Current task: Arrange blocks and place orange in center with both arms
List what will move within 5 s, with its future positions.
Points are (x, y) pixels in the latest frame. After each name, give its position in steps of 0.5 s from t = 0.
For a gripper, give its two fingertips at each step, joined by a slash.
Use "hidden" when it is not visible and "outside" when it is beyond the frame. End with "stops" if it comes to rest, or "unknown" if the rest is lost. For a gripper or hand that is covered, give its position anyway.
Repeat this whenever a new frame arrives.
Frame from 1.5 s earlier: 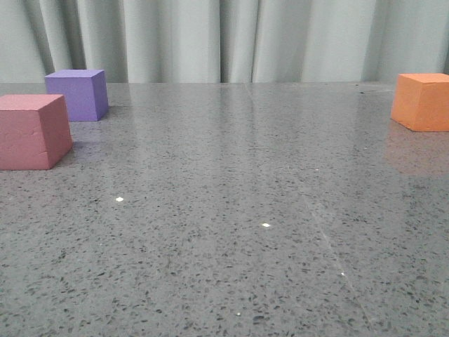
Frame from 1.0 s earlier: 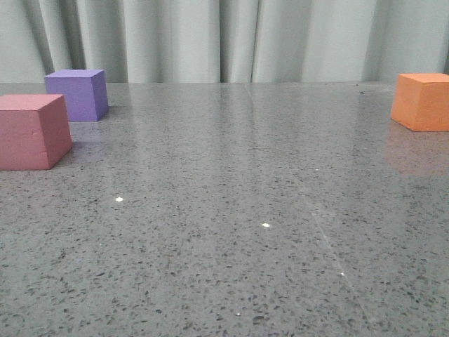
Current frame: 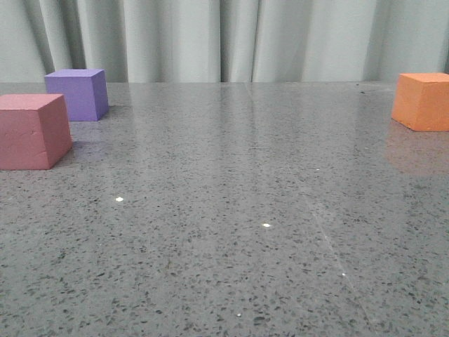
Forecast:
orange block: (429, 102) (429, 102) (429, 102) (429, 102) (429, 102) (429, 102) (429, 102) (429, 102) (428, 100) (429, 93) (351, 55)
robot's right gripper: outside outside outside outside outside outside (424, 44)/outside (411, 82)/outside (408, 103)/(448, 105) (409, 102)/outside (335, 45)/(372, 48)

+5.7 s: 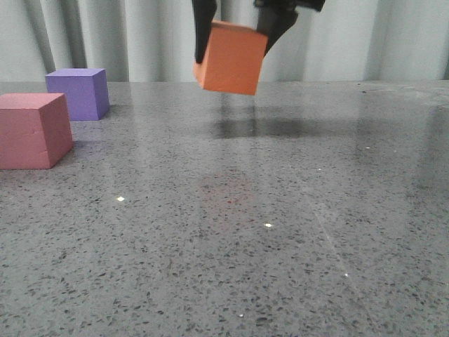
orange block: (231, 58) (210, 95) (203, 105) stops
robot's left gripper: outside outside outside outside outside outside outside outside (187, 12)/(208, 20) (191, 52)/(211, 62) (193, 70)/(206, 77)
robot's right gripper: (206, 60)/(248, 68) (187, 99)/(226, 106) (182, 96)/(228, 105) (165, 9)/(217, 23) outside/(249, 10) outside/(387, 4) outside stops

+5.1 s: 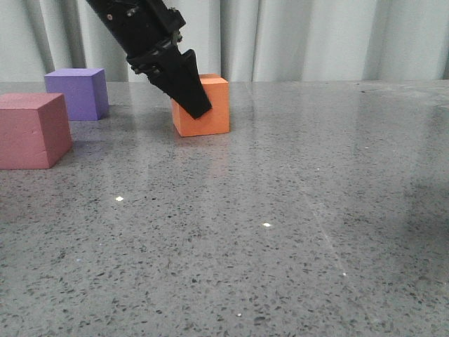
orange block: (200, 105) (175, 32) hidden (35, 15) (40, 51) (49, 83) (54, 104) (53, 107) stops
robot's left gripper: (193, 69)/(205, 76) outside outside outside (13, 18)/(56, 15) (32, 63)/(72, 61) (34, 72)/(75, 70) (25, 70)/(83, 67) outside outside outside

